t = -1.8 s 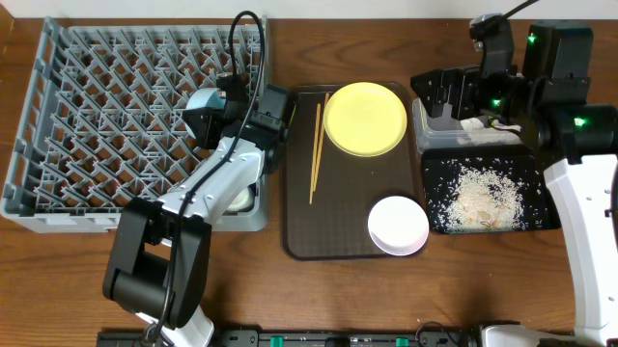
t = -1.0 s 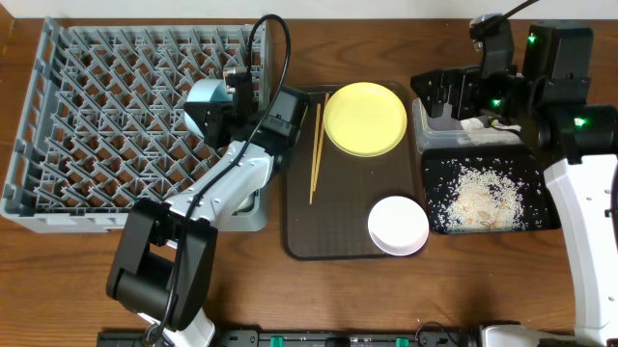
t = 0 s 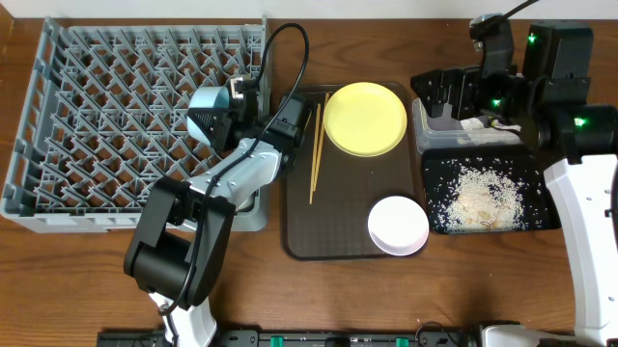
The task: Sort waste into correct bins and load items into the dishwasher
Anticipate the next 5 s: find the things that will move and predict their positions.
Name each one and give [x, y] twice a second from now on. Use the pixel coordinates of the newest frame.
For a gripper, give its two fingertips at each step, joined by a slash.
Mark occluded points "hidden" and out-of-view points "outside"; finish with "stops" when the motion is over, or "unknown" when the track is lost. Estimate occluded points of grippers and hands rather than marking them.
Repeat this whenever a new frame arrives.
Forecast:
light blue bowl: [208, 115] [216, 118] [228, 125] [230, 133] [230, 134] [230, 134] [230, 134] [230, 134] [230, 134] [230, 134] hidden
pale pink bowl: [398, 226] [398, 226] [398, 226] [398, 226] [398, 226] [398, 226] [398, 225] [379, 197] [350, 151] [275, 73] [209, 34]
robot's left gripper: [190, 113]/[191, 113] [201, 117]/[205, 118] [202, 119]/[221, 123] [237, 113]/[268, 119] [332, 164]/[359, 166] [359, 207]/[384, 207] [370, 216]/[385, 216] [372, 214]/[374, 214] [310, 144]/[312, 144] [218, 48]/[220, 48] [190, 33]/[192, 33]

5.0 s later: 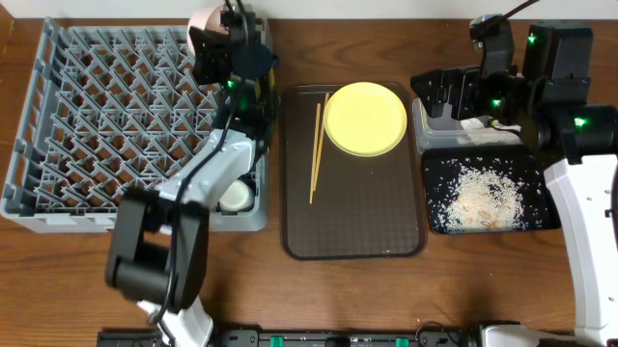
pale pink bowl: [209, 34] [209, 39] [209, 44] [215, 50] [234, 64] [237, 71] [241, 82] stops
robot's left gripper: [190, 33]/[192, 33] [189, 48]/[190, 48] [188, 50]/[189, 50] [197, 52]/[200, 52] [203, 58]/[224, 62] [229, 65]/[252, 70] [242, 68]/[274, 72] [301, 133]/[329, 133] [314, 142]/[337, 136] [326, 153]/[347, 143] [338, 161]/[359, 153]

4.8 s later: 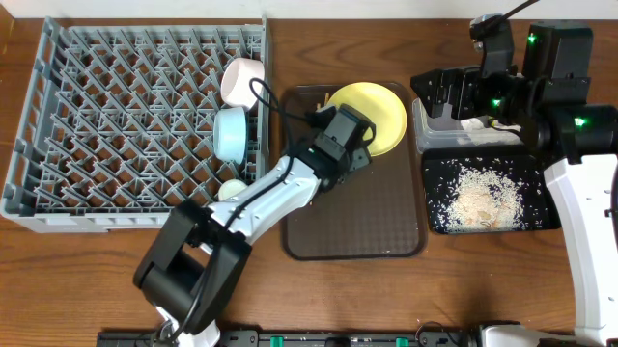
yellow plate: [365, 119] [365, 119] [365, 120] [359, 134] [362, 148] [374, 159] [369, 154] stops
robot's left gripper: [341, 155]/[362, 147] [341, 151]/[362, 143] [339, 159]/[355, 151] [321, 164]/[338, 157] [310, 174]/[327, 168] [335, 169]/[337, 169] [328, 157]/[329, 156] [317, 142]/[329, 138] [321, 170]/[337, 162] [332, 165]/[334, 164] [333, 151]/[334, 151]

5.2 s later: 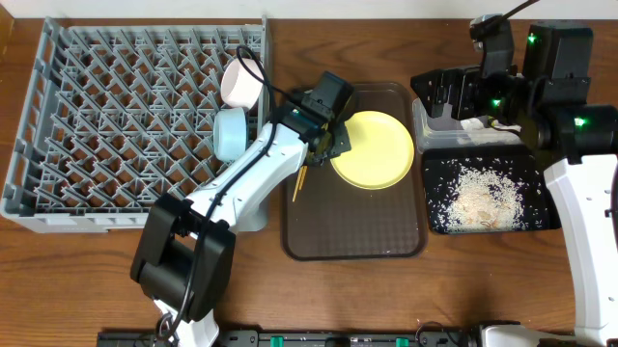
yellow plate: [372, 149] [372, 149] [374, 148] [380, 144] [377, 140] [357, 119] [313, 66] [236, 48] [167, 46] [180, 59] [186, 58]
robot's left gripper: [330, 145]/[331, 144] [316, 146]/[339, 137] [319, 164]/[343, 154] [343, 155]/[347, 154] [340, 154]/[341, 154] [321, 120]/[323, 120] [266, 69]/[268, 68] [162, 46]/[164, 45] [101, 41]/[104, 40] [128, 44]/[130, 44] [135, 41]/[137, 41]

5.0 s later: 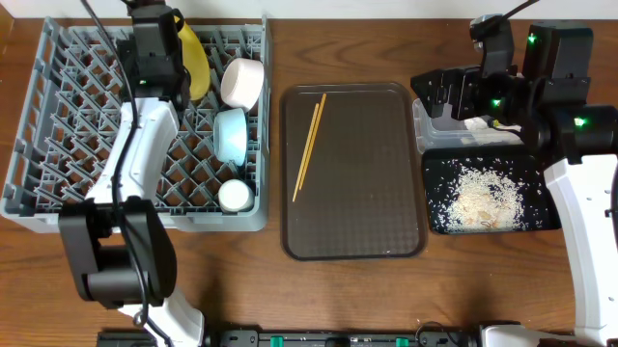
wooden chopstick: [312, 142] [312, 142] [312, 142] [312, 142] [312, 142] [312, 142] [312, 142] [313, 142] [319, 144] [330, 146] [337, 147]
robot's left gripper: [137, 43]/[138, 43] [131, 40]/[155, 38] [131, 18]/[176, 13] [291, 98]/[323, 104] [314, 123]/[341, 123] [313, 121]/[339, 125] [314, 118]/[340, 123] [315, 124]/[340, 129] [315, 130]/[337, 134] [316, 157]/[330, 156] [338, 160]/[349, 161]

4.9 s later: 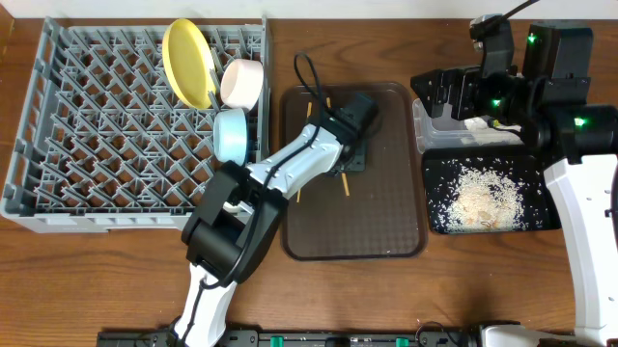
wooden chopstick: [338, 147] [332, 149] [302, 149] [241, 142] [180, 135] [203, 153] [208, 157] stops
wooden chopstick: [304, 152] [304, 152] [304, 152] [304, 152] [304, 152] [304, 152] [304, 152] [304, 152] [305, 152] [290, 144] [249, 122]
robot's left gripper: [337, 160]/[351, 161] [336, 162]/[337, 162] [326, 157]/[328, 157] [207, 127]/[209, 127] [179, 147]/[181, 147] [165, 144]/[199, 146] [234, 110]/[267, 113] [296, 144]/[322, 147] [297, 156]/[321, 158] [310, 153]/[312, 153] [296, 122]/[298, 122]

